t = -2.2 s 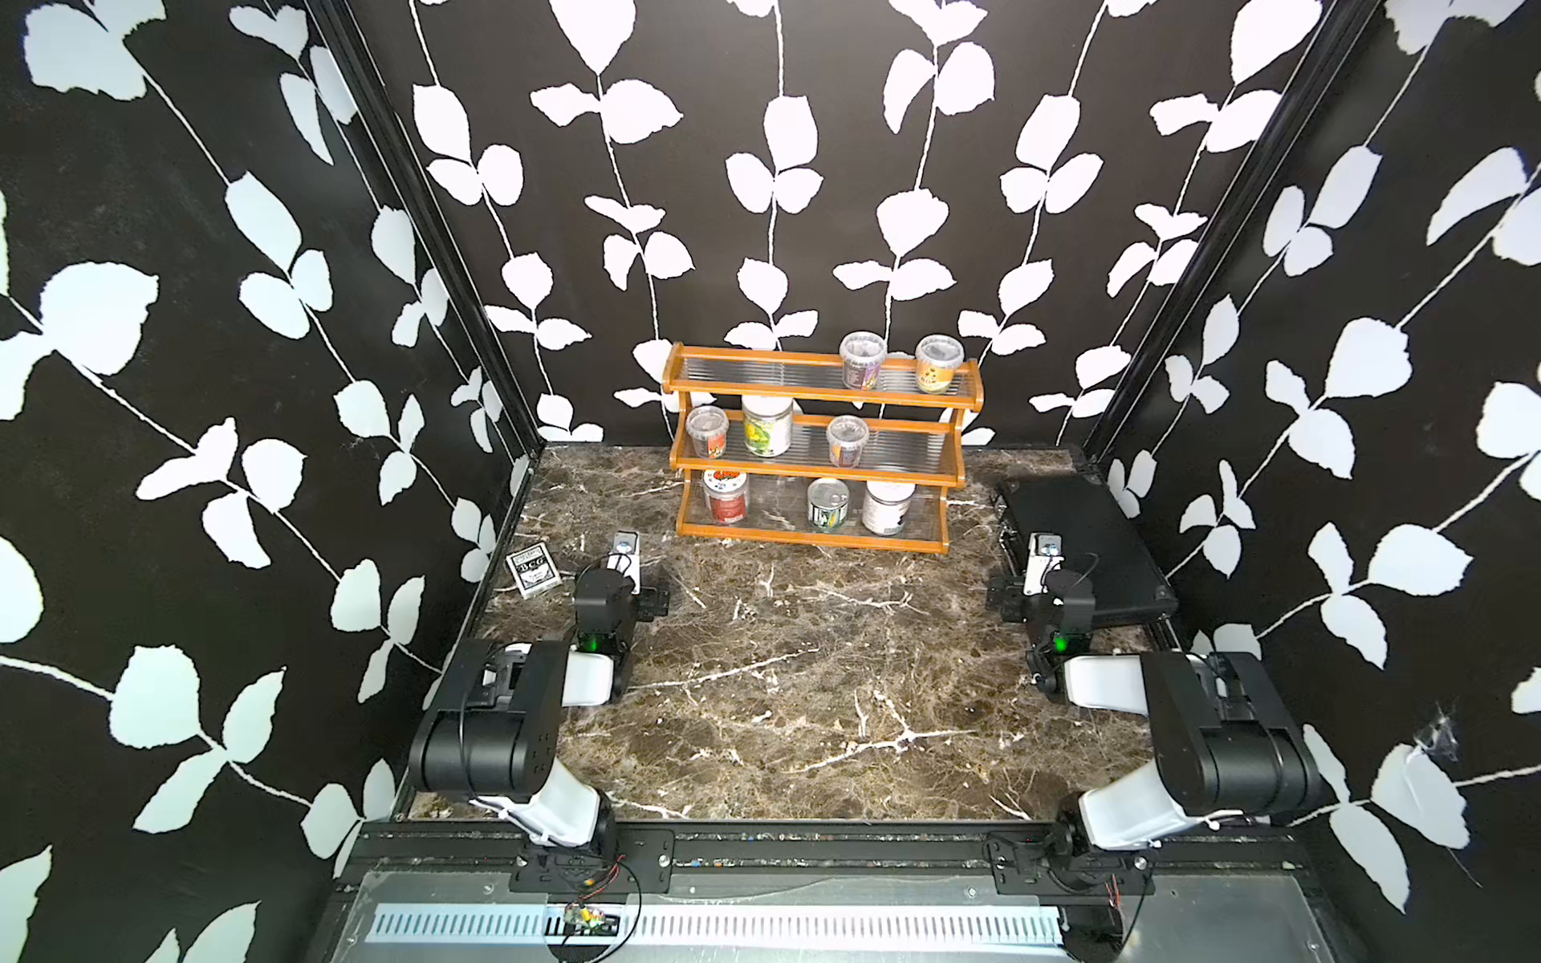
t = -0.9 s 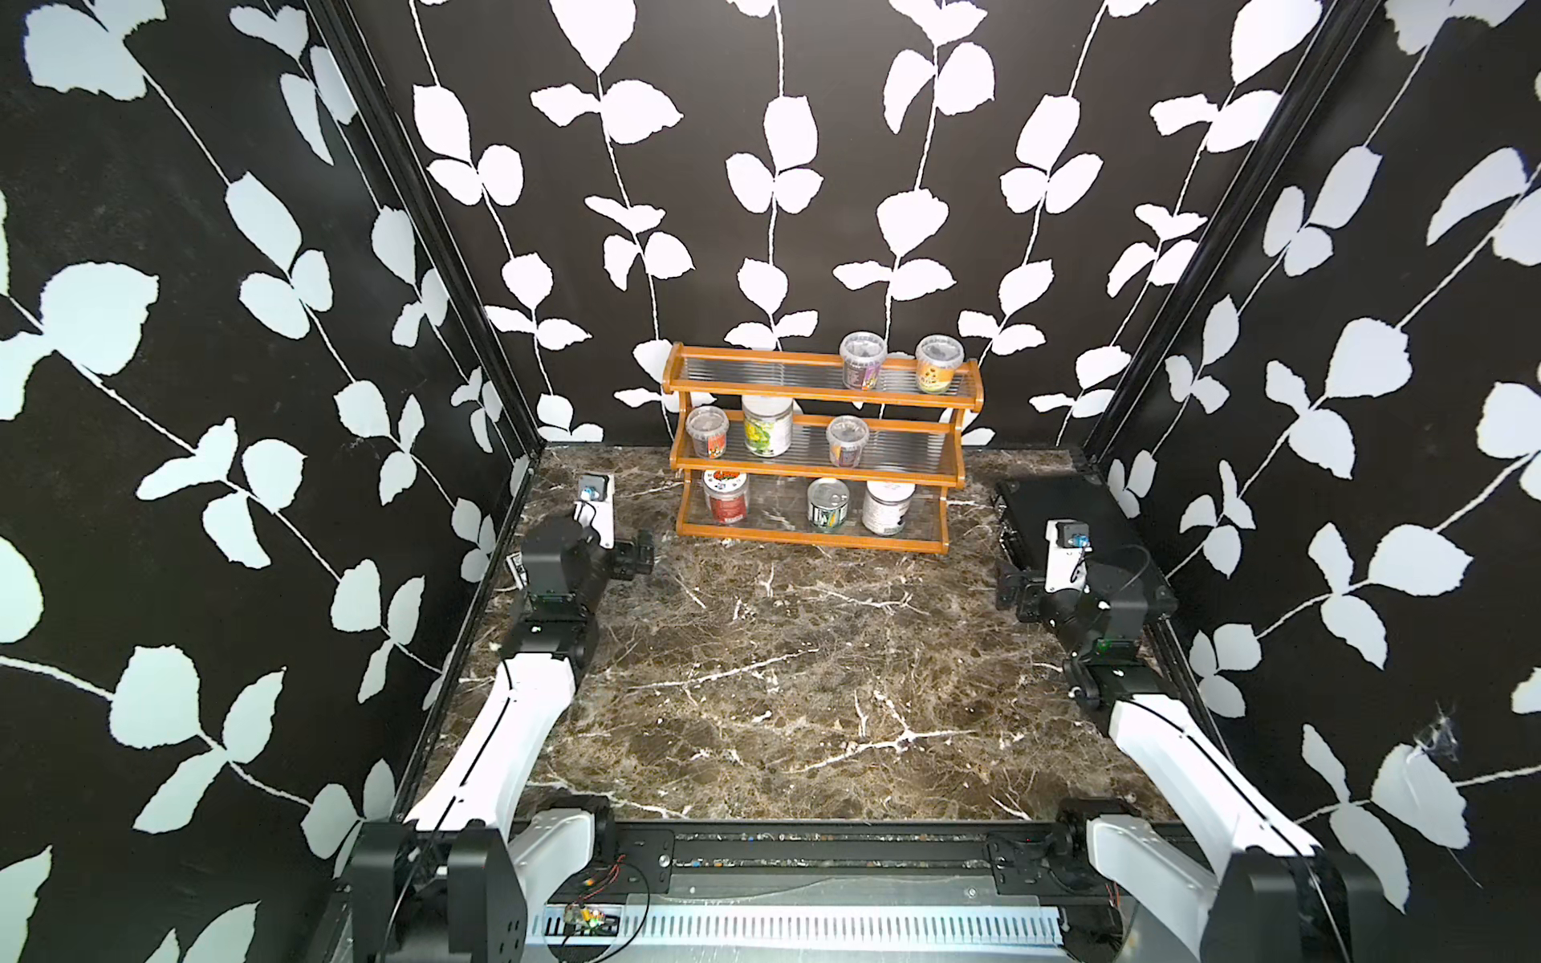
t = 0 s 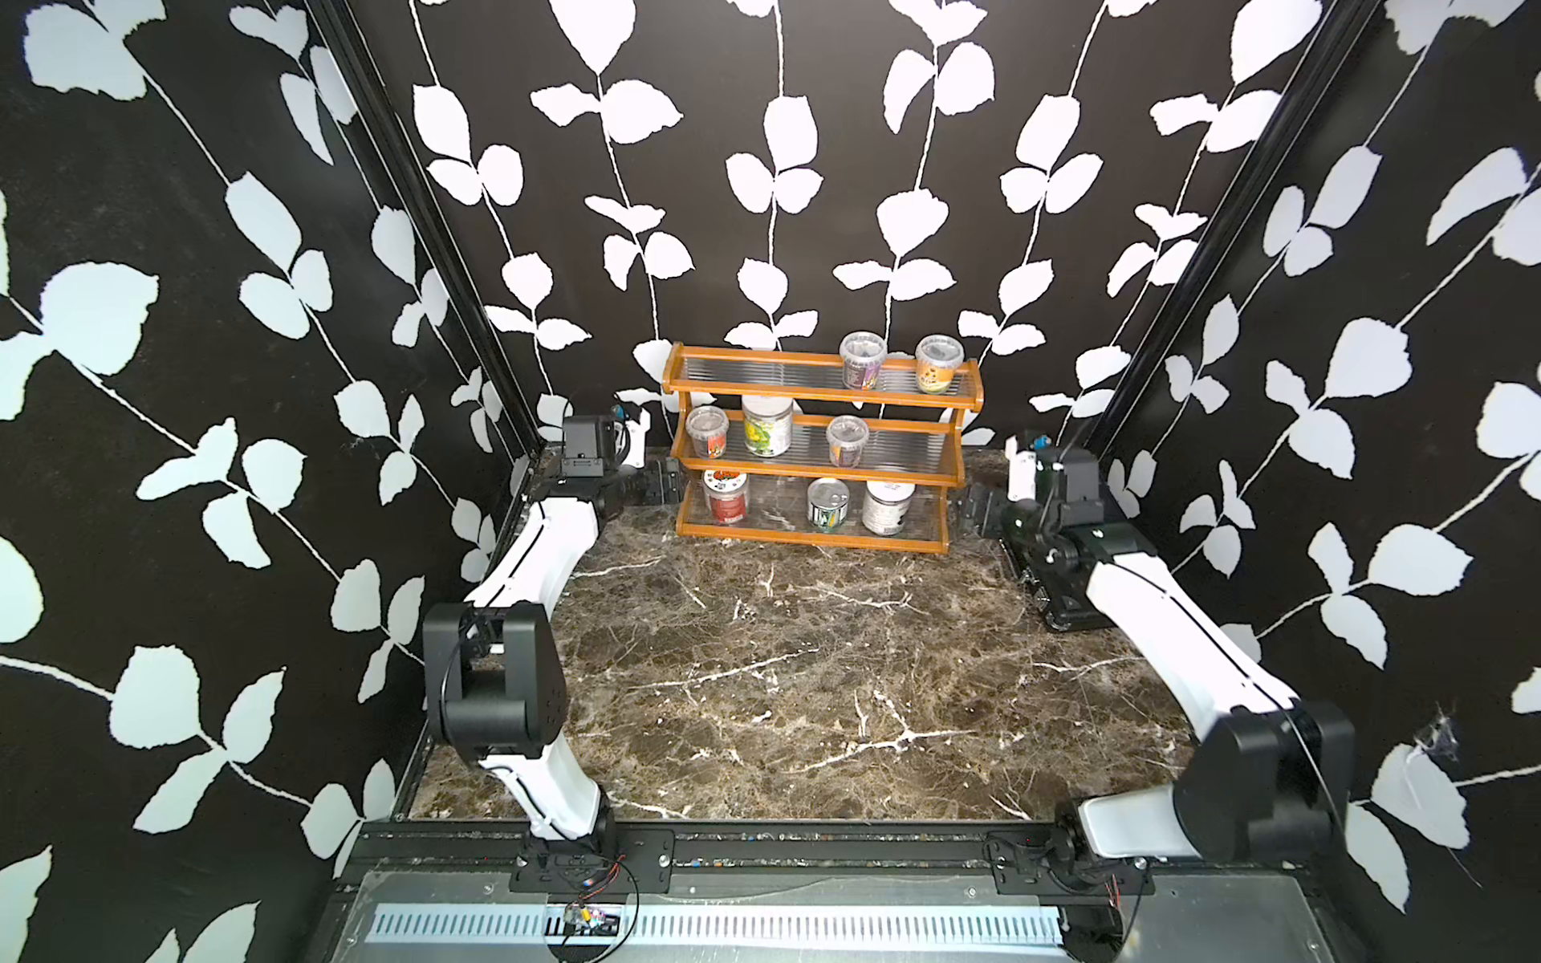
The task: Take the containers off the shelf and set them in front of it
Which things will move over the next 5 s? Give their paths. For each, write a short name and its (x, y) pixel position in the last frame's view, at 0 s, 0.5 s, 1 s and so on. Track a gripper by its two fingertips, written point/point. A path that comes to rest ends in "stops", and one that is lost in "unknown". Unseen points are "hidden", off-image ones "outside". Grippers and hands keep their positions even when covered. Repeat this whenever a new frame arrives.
orange three-tier shelf: (821, 445) (821, 445) (821, 445) (821, 445) (818, 445) (816, 446) (812, 464) (831, 501) (831, 512) stops
clear tub with purple label: (862, 359) (862, 359) (862, 359) (862, 359) (861, 358) (857, 359) (855, 375) (876, 412) (879, 425) stops
clear tub with yellow label: (937, 364) (937, 364) (937, 364) (937, 363) (936, 361) (932, 362) (932, 377) (958, 412) (965, 425) stops
clear tub with red label: (708, 431) (708, 431) (708, 431) (708, 431) (707, 430) (702, 432) (696, 449) (708, 489) (706, 505) stops
white jar with yellow-green label: (768, 424) (768, 424) (768, 424) (768, 423) (765, 421) (763, 423) (759, 442) (773, 481) (773, 495) stops
clear tub with orange label: (848, 441) (848, 441) (848, 441) (847, 440) (845, 438) (842, 439) (840, 456) (860, 494) (862, 507) stops
red jar with white lid: (725, 494) (725, 494) (725, 494) (725, 494) (724, 493) (721, 495) (716, 514) (730, 556) (730, 570) stops
small green-labelled can: (828, 503) (828, 503) (828, 503) (828, 503) (825, 500) (823, 502) (821, 521) (840, 561) (840, 572) stops
white jar with pale label: (886, 503) (886, 503) (886, 503) (886, 503) (886, 500) (883, 502) (881, 521) (903, 559) (905, 570) stops
robot's left gripper: (644, 475)/(689, 474) (646, 471)/(683, 471) (650, 448)/(681, 448) (662, 447)/(685, 447) (673, 447)/(684, 448) (674, 447)/(681, 447) (668, 470)/(675, 470) (678, 512)/(685, 513) (677, 529)/(684, 529) (678, 531)/(691, 532) (663, 540)/(689, 543)
robot's right gripper: (954, 500)/(1009, 507) (941, 478)/(989, 483) (934, 483)/(973, 486) (937, 480)/(966, 482) (944, 476)/(959, 477) (949, 475)/(956, 476) (954, 495)/(959, 495) (982, 536)/(989, 536) (987, 550)/(995, 550) (991, 550)/(1006, 549) (1008, 559)/(1043, 559)

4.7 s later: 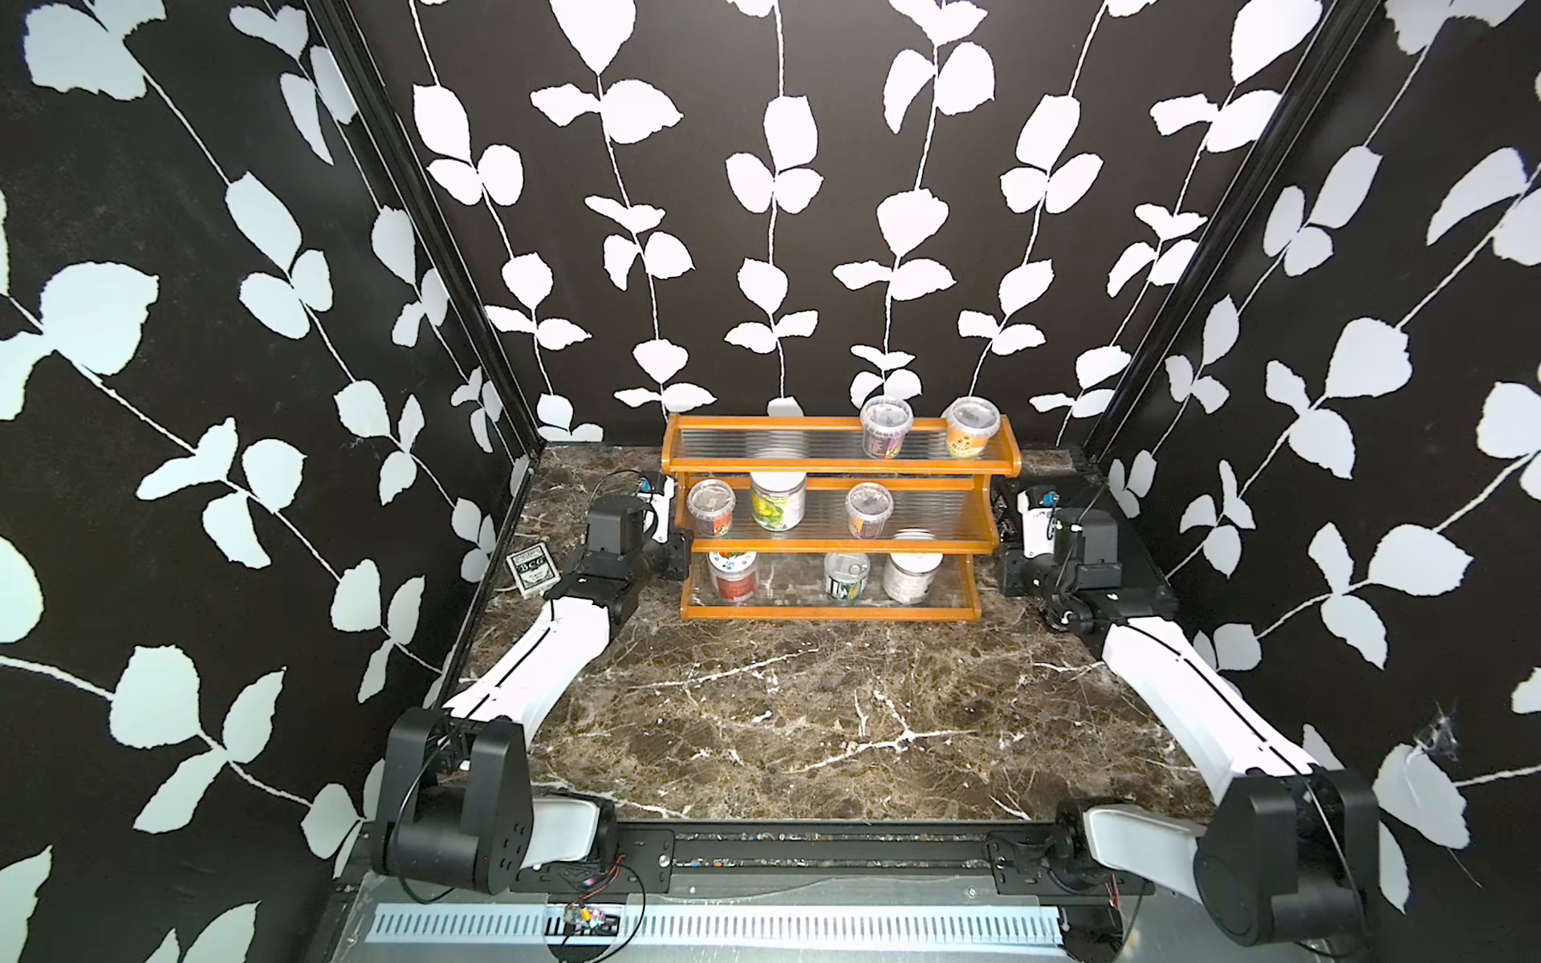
clear tub with purple label: (884, 429) (884, 429) (884, 429) (884, 429) (884, 429) (884, 429) (882, 427) (889, 441) (825, 562) (751, 674) (721, 695)
robot's left gripper: (675, 534)/(694, 536) (649, 540)/(684, 546) (664, 532)/(718, 553) (680, 474)/(738, 502) (680, 456)/(733, 476) (689, 461)/(738, 478) (691, 470)/(739, 486) stops
robot's right gripper: (996, 553)/(1020, 553) (998, 565)/(1044, 562) (975, 554)/(1030, 541) (929, 504)/(982, 480) (865, 460)/(925, 439) (853, 429)/(913, 413) (859, 425)/(903, 413) (870, 424)/(912, 403) (807, 604)/(828, 563) (734, 693)/(742, 649) (719, 721)/(724, 678)

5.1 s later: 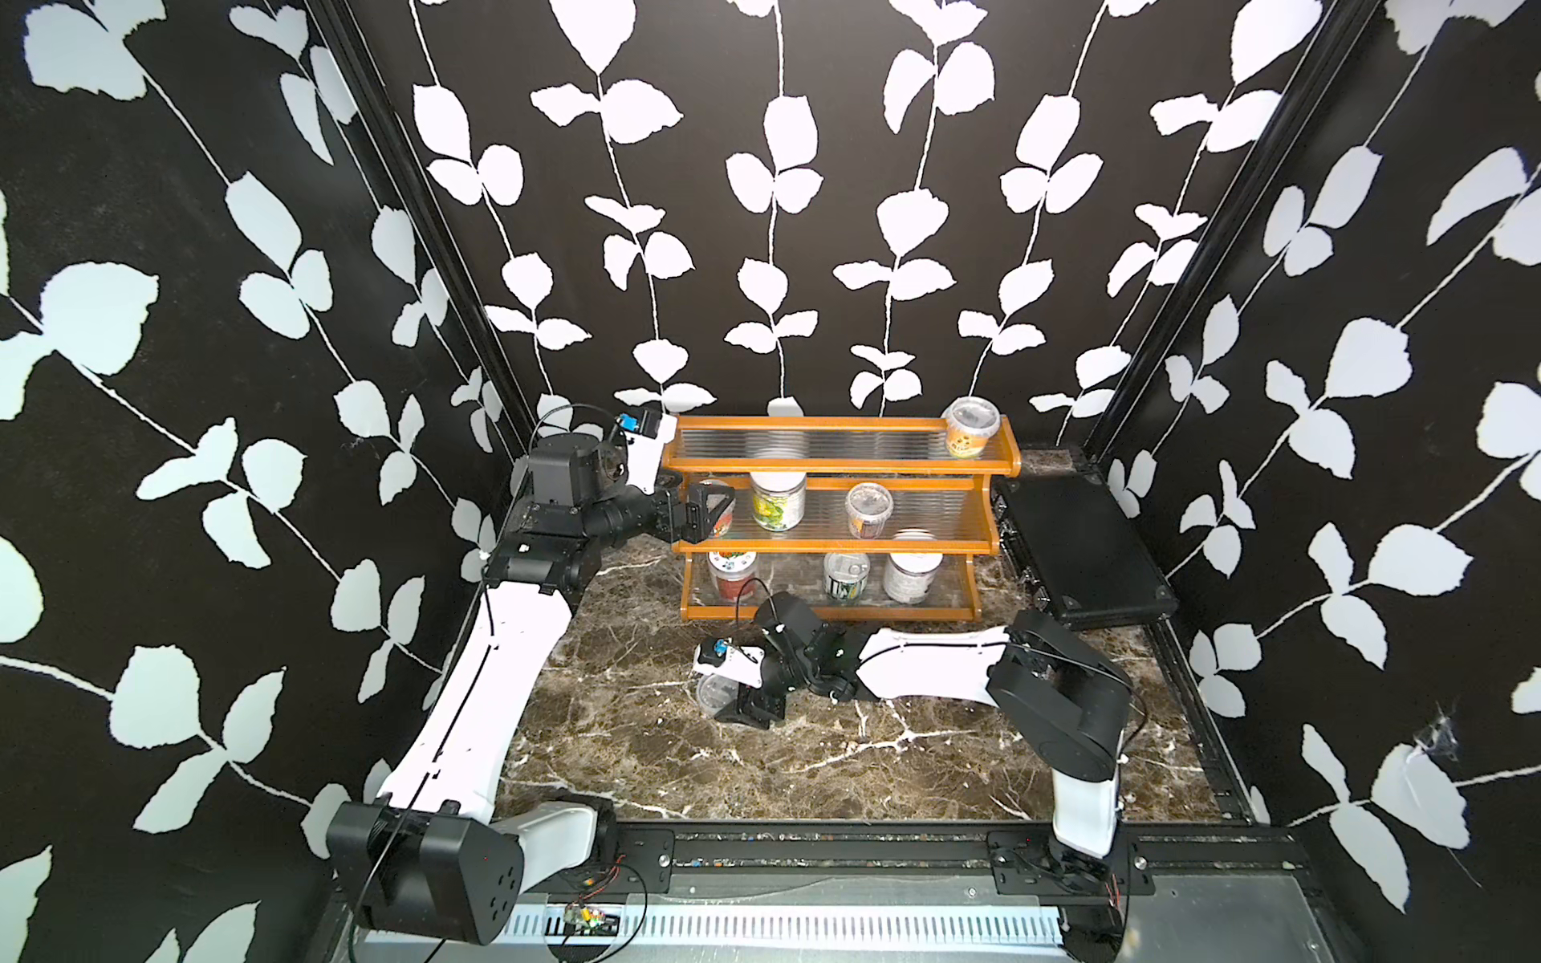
clear tub with yellow label: (968, 426) (968, 426) (968, 426) (968, 426) (968, 426) (969, 426) (938, 466) (857, 573) (787, 674) (783, 689) (788, 691)
robot's left gripper: (682, 476)/(732, 493) (681, 476)/(731, 492) (683, 468)/(732, 484) (684, 467)/(732, 483) (684, 466)/(732, 482) (685, 467)/(733, 483) (685, 467)/(733, 483) (687, 475)/(734, 493) (681, 484)/(729, 503) (680, 509)/(728, 530) (675, 531)/(724, 549)
robot's right gripper: (717, 721)/(722, 675) (746, 697)/(758, 630) (907, 575)/(958, 532) (974, 449)/(1039, 433) (945, 422)/(1003, 410) (950, 426)/(988, 418) (949, 423)/(987, 408) (849, 588)/(870, 556) (779, 699)/(790, 661) (777, 717)/(787, 679) (784, 722)/(795, 677)

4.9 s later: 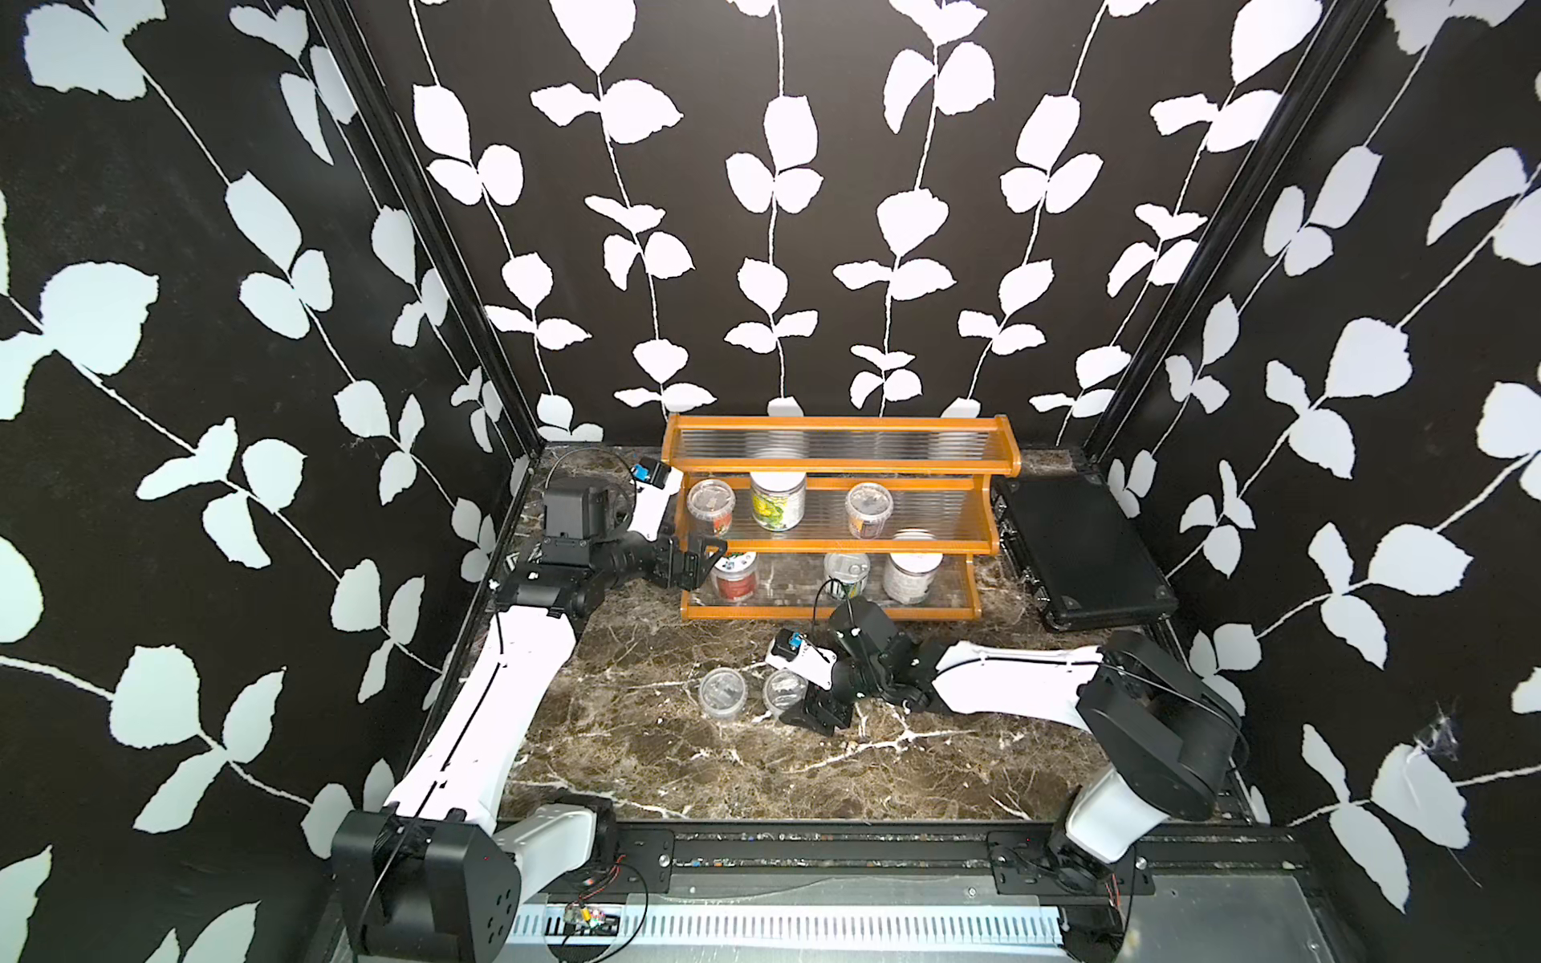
clear tub with red label: (710, 506) (710, 506) (710, 506) (710, 506) (710, 506) (710, 504) (708, 504) (729, 529) (774, 572) (848, 639) (880, 674)
robot's left gripper: (675, 528)/(725, 546) (673, 533)/(723, 551) (672, 539)/(723, 559) (676, 521)/(731, 540) (682, 498)/(736, 513) (690, 491)/(731, 502) (692, 495)/(729, 505) (687, 506)/(724, 517) (723, 539)/(759, 559) (836, 621)/(865, 656) (866, 656)/(896, 689)
robot's right gripper: (783, 722)/(793, 679) (792, 718)/(806, 668) (812, 697)/(831, 640) (890, 602)/(934, 556) (931, 558)/(985, 522) (938, 556)/(994, 522) (938, 558)/(994, 524) (935, 559)/(990, 525) (924, 576)/(971, 538) (934, 591)/(979, 550) (962, 575)/(1015, 541)

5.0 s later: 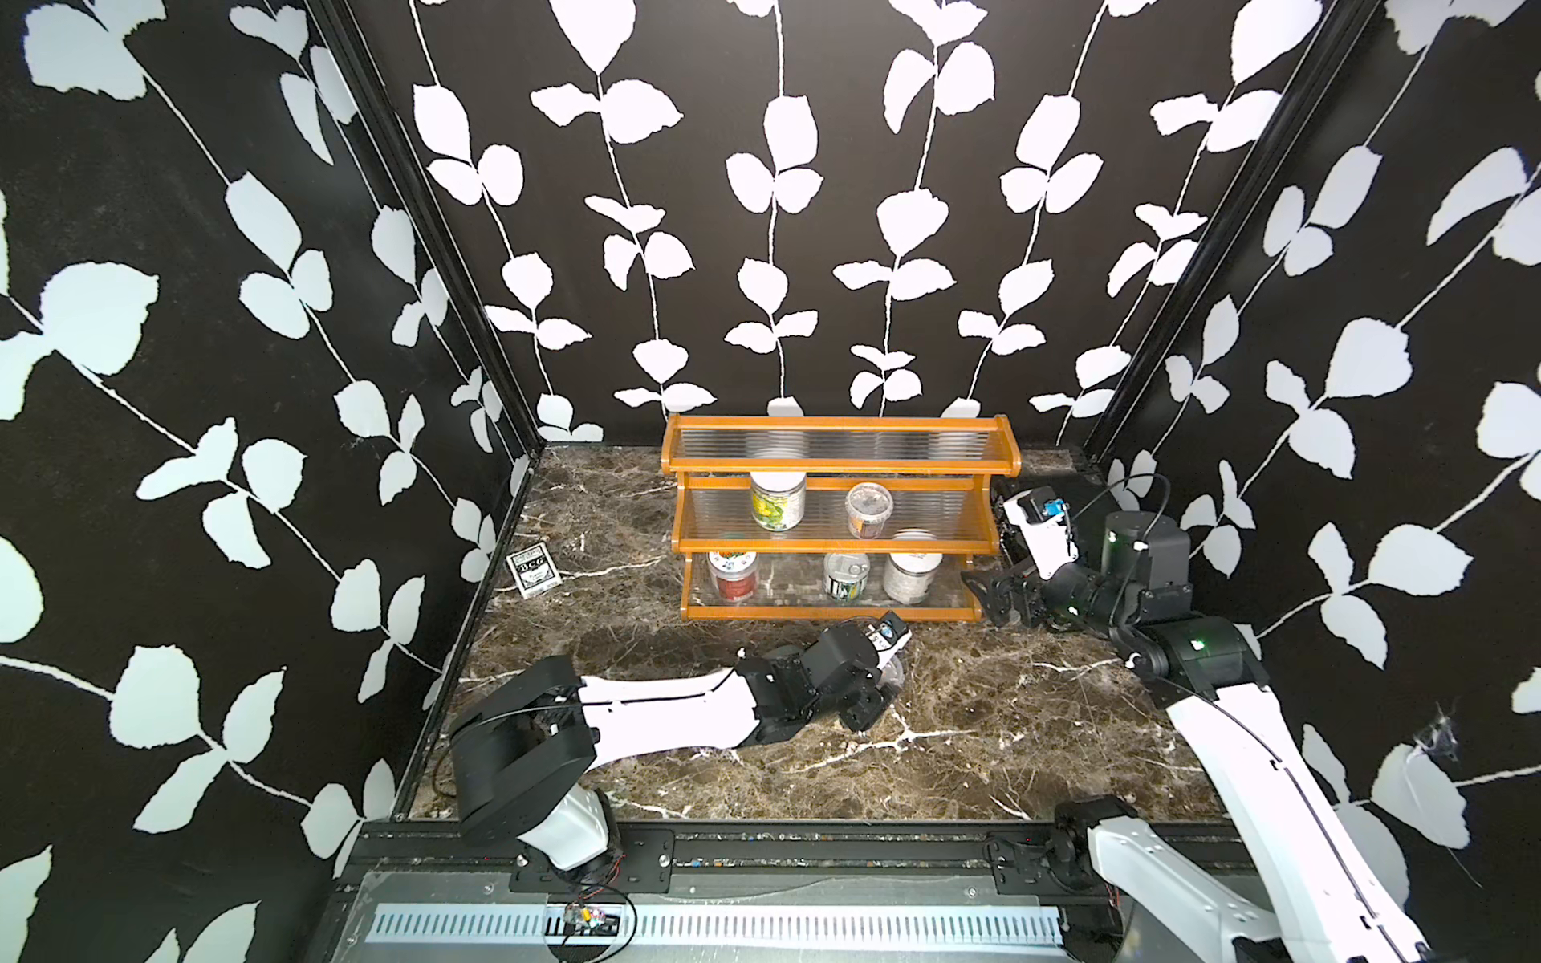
robot's left gripper: (865, 656)/(895, 689) (865, 670)/(895, 702) (870, 672)/(900, 705) (863, 667)/(896, 702) (850, 667)/(885, 705) (850, 665)/(882, 703) (849, 653)/(884, 696) (825, 612)/(870, 662) (737, 520)/(795, 540) (740, 480)/(799, 494) (751, 462)/(808, 476)

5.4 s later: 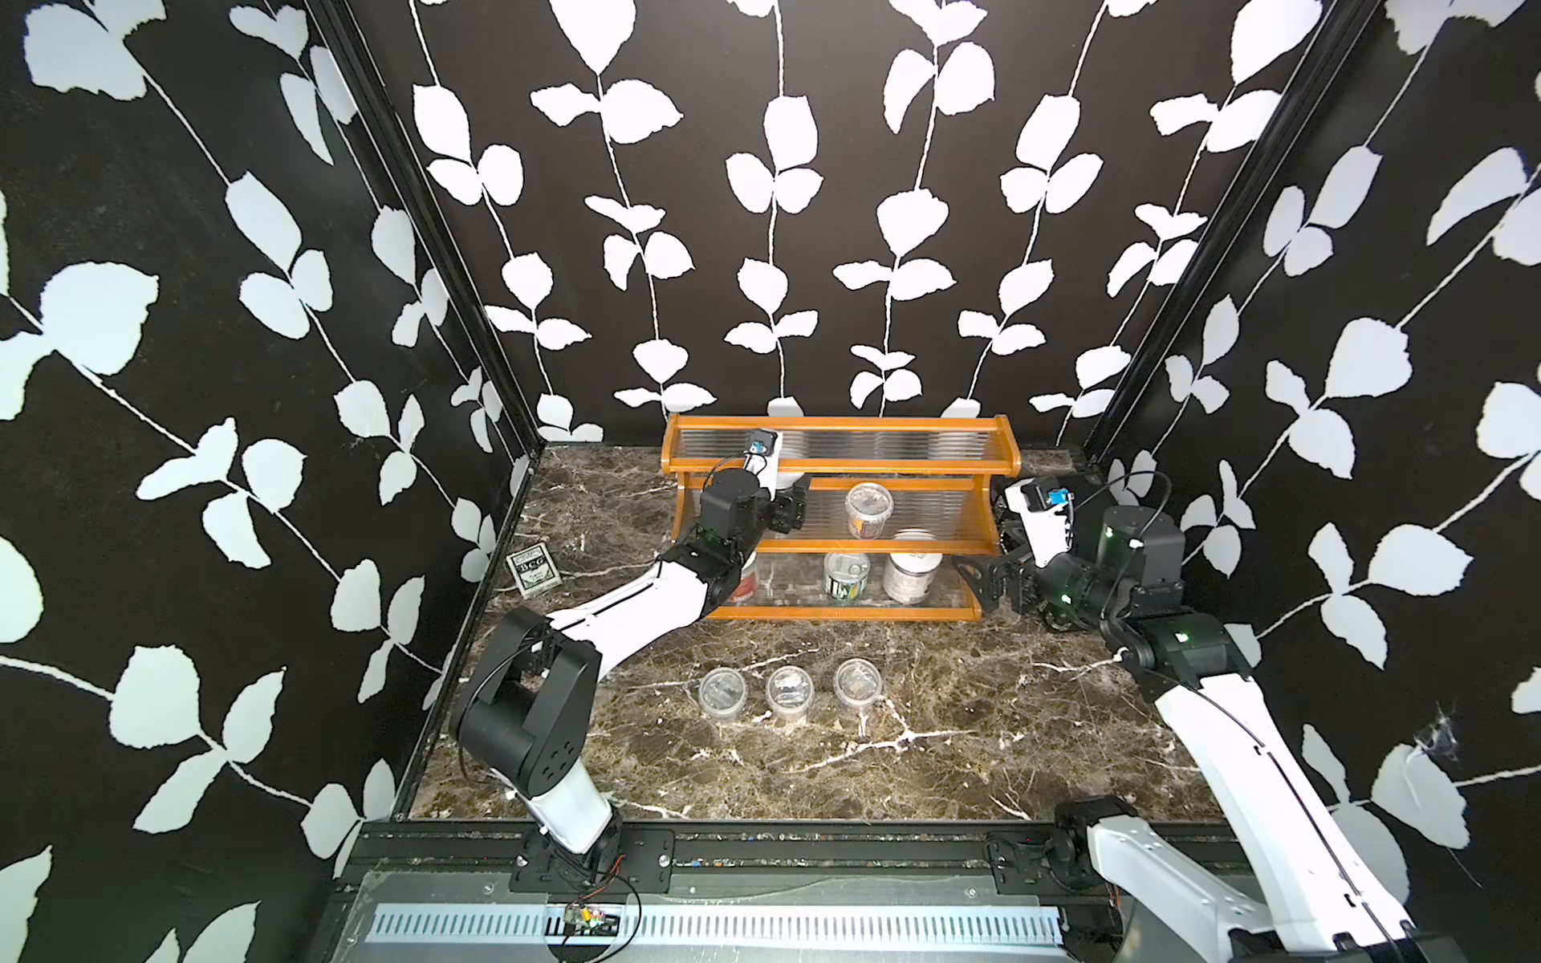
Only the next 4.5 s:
white jar with yellow-green label: (778, 496) (778, 511) (824, 560) (905, 633) (945, 659) (954, 665) (951, 670) (944, 673) stops
robot's left gripper: (759, 464)/(807, 477) (759, 483)/(806, 499) (804, 528)/(851, 559) (897, 619)/(936, 665) (938, 621)/(975, 667) (942, 638)/(978, 681) (939, 639)/(976, 682) (930, 640)/(969, 688) (926, 644)/(964, 692) (923, 630)/(964, 687)
robot's right gripper: (953, 559)/(1004, 529) (953, 559)/(1004, 529) (956, 574)/(1008, 546) (981, 584)/(1043, 566) (1005, 610)/(1072, 604) (1019, 617)/(1091, 613) stops

